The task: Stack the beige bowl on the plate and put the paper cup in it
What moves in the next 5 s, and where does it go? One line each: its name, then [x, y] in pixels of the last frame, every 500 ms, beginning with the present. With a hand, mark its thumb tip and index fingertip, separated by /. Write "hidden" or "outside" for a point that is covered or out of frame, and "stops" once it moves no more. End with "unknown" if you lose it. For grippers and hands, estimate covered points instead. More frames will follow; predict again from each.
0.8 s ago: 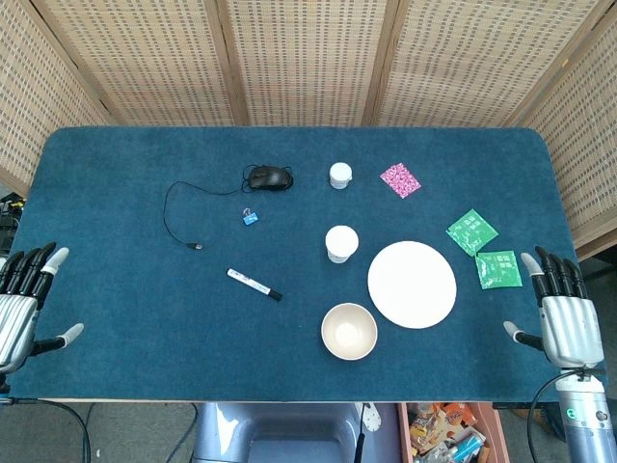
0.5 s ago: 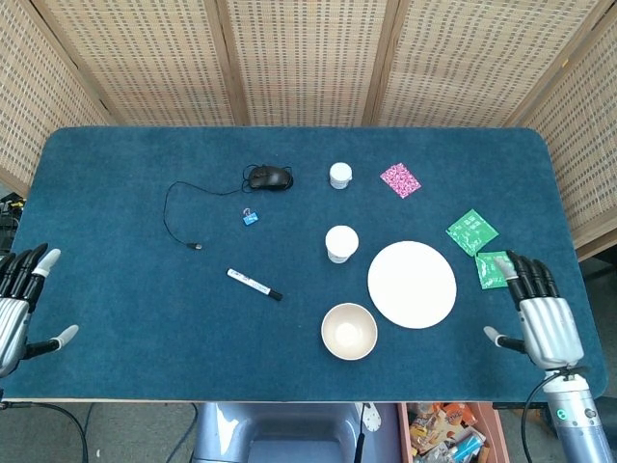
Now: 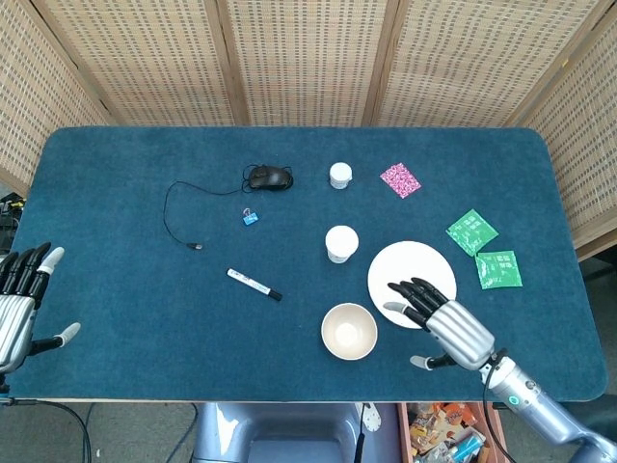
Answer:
beige bowl: [349, 331] [349, 331] [344, 331] [351, 317] [382, 282] [399, 265] [404, 269] [412, 274] stops
right robot hand: [412, 359]/[385, 306] [388, 367]/[353, 331] [374, 358]/[352, 336] [375, 337]/[365, 323] [404, 302]/[400, 286] [418, 285]/[413, 271] [423, 289]/[417, 274] [437, 298]/[421, 276] [446, 295]/[425, 266] [410, 275]/[387, 240] [359, 268]/[339, 235]

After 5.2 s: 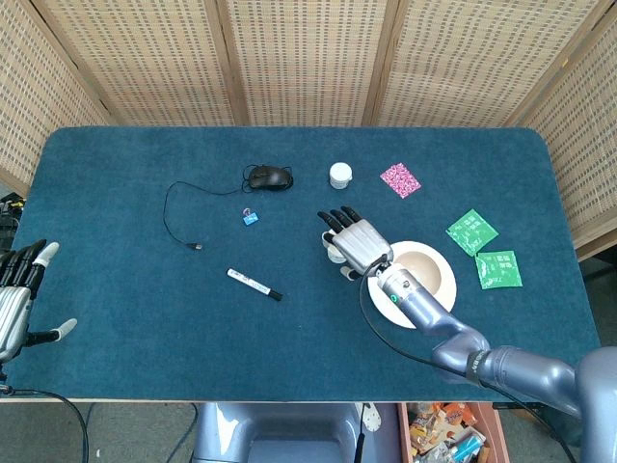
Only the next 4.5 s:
white paper cup: [341, 244] [341, 244] [342, 243] [382, 232] [413, 259] [413, 273] [413, 275] [417, 274] stops
left robot hand: [75, 320]/[57, 244] [73, 316]/[54, 240] [74, 316]/[55, 240] [78, 321]/[62, 244] [85, 323]/[72, 246] [85, 322]/[72, 246] [85, 322]/[72, 246] [85, 323]/[72, 247] [79, 325]/[61, 250] [78, 331]/[62, 256]
right robot hand: [342, 269]/[324, 239] [344, 268]/[330, 239] [350, 259]/[340, 242] [391, 250]/[383, 231] [422, 275]/[414, 257] [423, 289]/[412, 271] [424, 291]/[411, 271] [429, 290]/[413, 268] [468, 309]/[448, 256] [498, 328]/[497, 262]

